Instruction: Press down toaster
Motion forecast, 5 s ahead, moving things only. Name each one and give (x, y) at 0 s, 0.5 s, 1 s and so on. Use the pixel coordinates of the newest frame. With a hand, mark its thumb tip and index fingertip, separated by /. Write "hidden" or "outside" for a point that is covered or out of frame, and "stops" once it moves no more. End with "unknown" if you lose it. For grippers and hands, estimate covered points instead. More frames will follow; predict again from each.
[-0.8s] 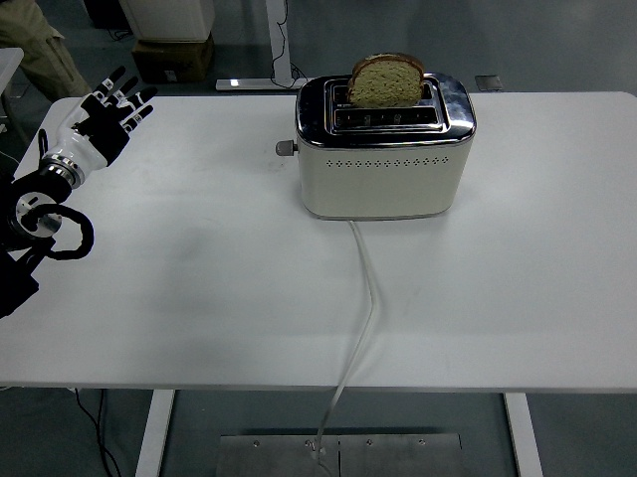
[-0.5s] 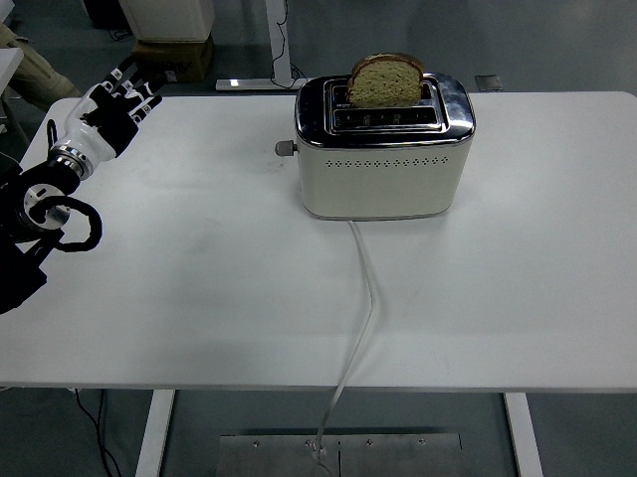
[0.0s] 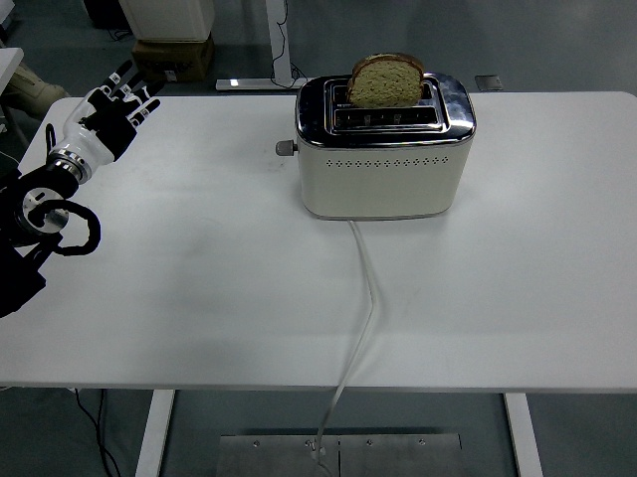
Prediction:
left robot hand: (163, 83)/(130, 62) (166, 86)/(134, 62) (170, 86)/(139, 59) (180, 77)/(151, 36) (198, 153)/(197, 84) (208, 206)/(233, 128) (216, 211)/(248, 135) (229, 212)/(262, 138) (242, 214)/(274, 140) (251, 218)/(282, 144) (254, 227)/(284, 153)

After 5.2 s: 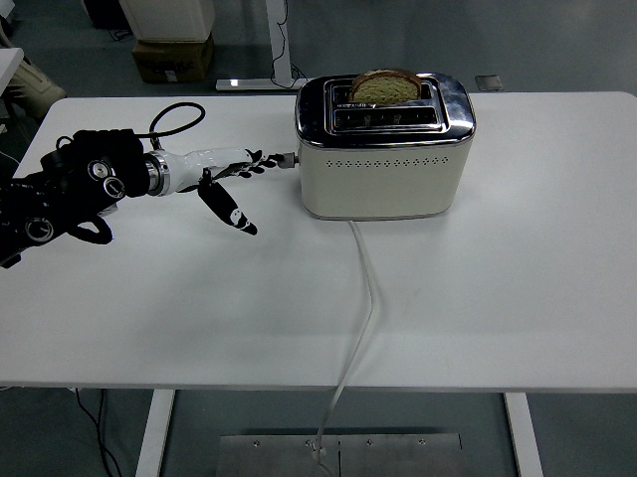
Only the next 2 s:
slice of bread: (385, 98) (386, 101) (386, 83) stops
gray toaster lever: (287, 160) (289, 161) (286, 147) stops
left robot hand: (255, 233)/(284, 157) (255, 233)/(279, 158) (256, 241)/(276, 169) (223, 128)/(218, 50) (188, 68)/(155, 18)

